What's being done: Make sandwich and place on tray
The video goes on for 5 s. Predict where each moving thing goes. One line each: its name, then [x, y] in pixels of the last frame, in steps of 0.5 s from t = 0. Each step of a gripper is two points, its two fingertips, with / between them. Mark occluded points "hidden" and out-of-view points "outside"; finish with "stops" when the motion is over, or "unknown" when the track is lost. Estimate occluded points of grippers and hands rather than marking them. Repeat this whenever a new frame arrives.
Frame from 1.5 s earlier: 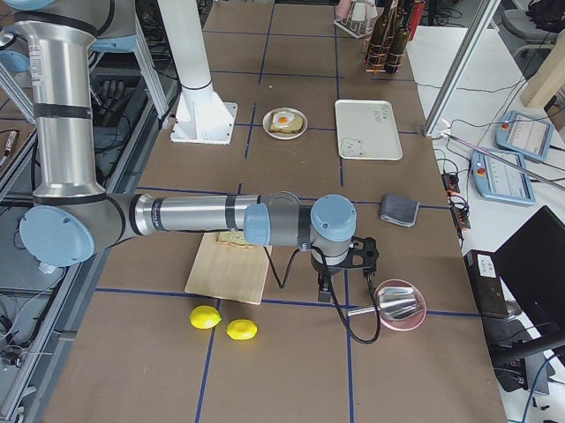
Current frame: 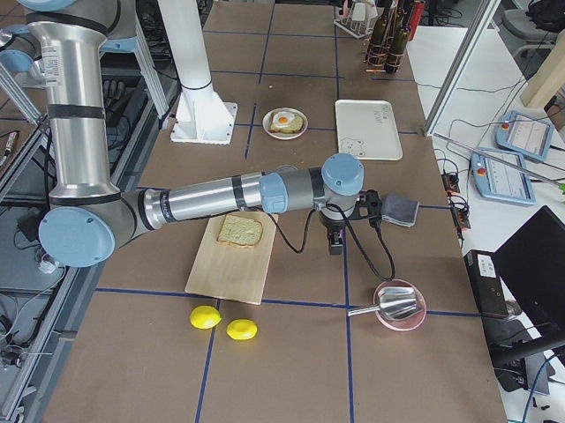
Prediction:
robot's left gripper: [347, 9]/[339, 15] [343, 27]/[337, 33] [336, 40]/[334, 45] [331, 48]/[329, 52] stops
robot's right gripper: [329, 218]/[332, 248] [316, 205]/[315, 232] [285, 218]/[280, 243] [255, 226]/[249, 251] [245, 226]/[238, 249] [239, 230]/[233, 251] [236, 237]/[231, 253] [235, 237]/[231, 251] [234, 238]/[230, 250] [232, 243]/[231, 245] [233, 239]/[232, 241]

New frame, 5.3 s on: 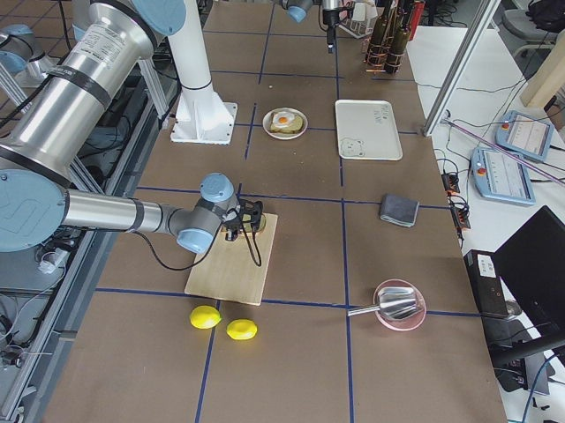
plain bread slice: [245, 222] [267, 188] [286, 153] [298, 122] [287, 116] stops
robot's left gripper: [331, 49]/[329, 53] [331, 49]/[329, 53] [331, 50]/[329, 54] [331, 50]/[329, 55] [330, 51]/[329, 55] [330, 51]/[329, 55] [330, 51]/[328, 56] [328, 56]/[326, 61] [315, 75]/[315, 81] [296, 95]/[296, 100] [285, 106]/[285, 109]
robot's right gripper: [239, 230]/[238, 232] [258, 199]/[258, 201] [293, 161]/[293, 163] [294, 128]/[294, 130] [286, 115]/[286, 117] [286, 118]/[286, 120] [286, 119]/[285, 124] [294, 112]/[292, 129] [305, 121]/[303, 138] [317, 134]/[317, 152] [326, 145]/[327, 164]

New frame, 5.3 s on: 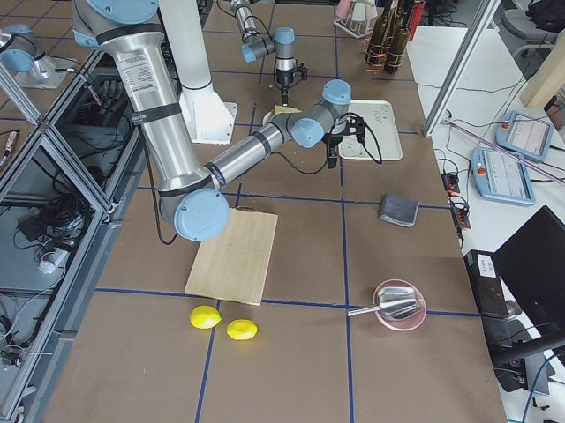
plain bread slice: [287, 118] [287, 118] [289, 116] [294, 110] [316, 110] [339, 110] [360, 111] [367, 114] stops
round white plate: [285, 123] [285, 123] [287, 122] [291, 117] [313, 117] [336, 118] [358, 118] [366, 122] stops
bread slice with fried egg: hidden hidden hidden [293, 116] [314, 117] [337, 117] [358, 118] [365, 121] stops
robot's left gripper: [284, 108]/[284, 111] [284, 111]/[284, 113] [283, 111]/[283, 112] [288, 106]/[288, 106] [303, 101]/[304, 101] [325, 103]/[325, 103] [342, 108]/[342, 108] [348, 113]/[349, 113] [347, 112]/[351, 113] [347, 100]/[357, 102] [340, 76]/[349, 78]
robot's right gripper: [328, 147]/[329, 167] [328, 148]/[329, 169] [331, 159]/[333, 180] [334, 181]/[340, 202] [336, 213]/[344, 236] [328, 249]/[335, 276] [335, 249]/[342, 277] stops

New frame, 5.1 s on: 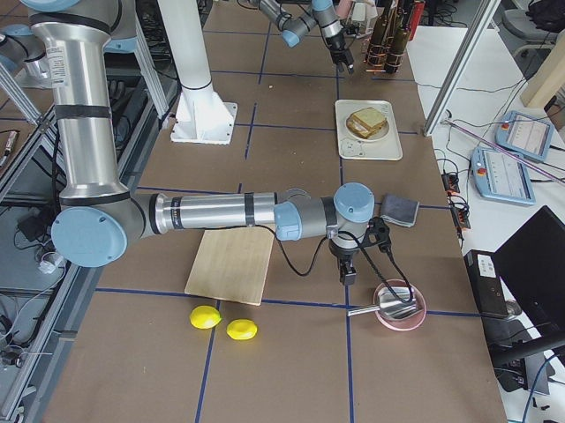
robot's left gripper: [341, 73]/[350, 74] [343, 56]/[352, 57] [345, 31]/[346, 38] [349, 7]/[344, 17] outside outside outside/[327, 0] outside stops
robot's right gripper: [335, 250]/[343, 279] [335, 250]/[343, 279] [335, 250]/[343, 279] [336, 250]/[343, 279] [336, 250]/[344, 279] [336, 251]/[343, 279] [335, 254]/[343, 283] [329, 260]/[335, 289] [323, 267]/[326, 298] [326, 270]/[328, 303] [317, 279]/[317, 312]

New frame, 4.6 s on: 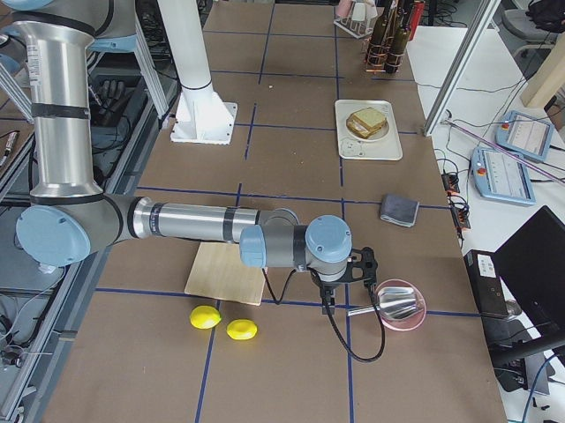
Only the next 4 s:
robot's right gripper: [326, 271]/[327, 304] [314, 281]/[313, 315] [308, 284]/[305, 318] [301, 280]/[296, 314] [303, 279]/[298, 313] stops

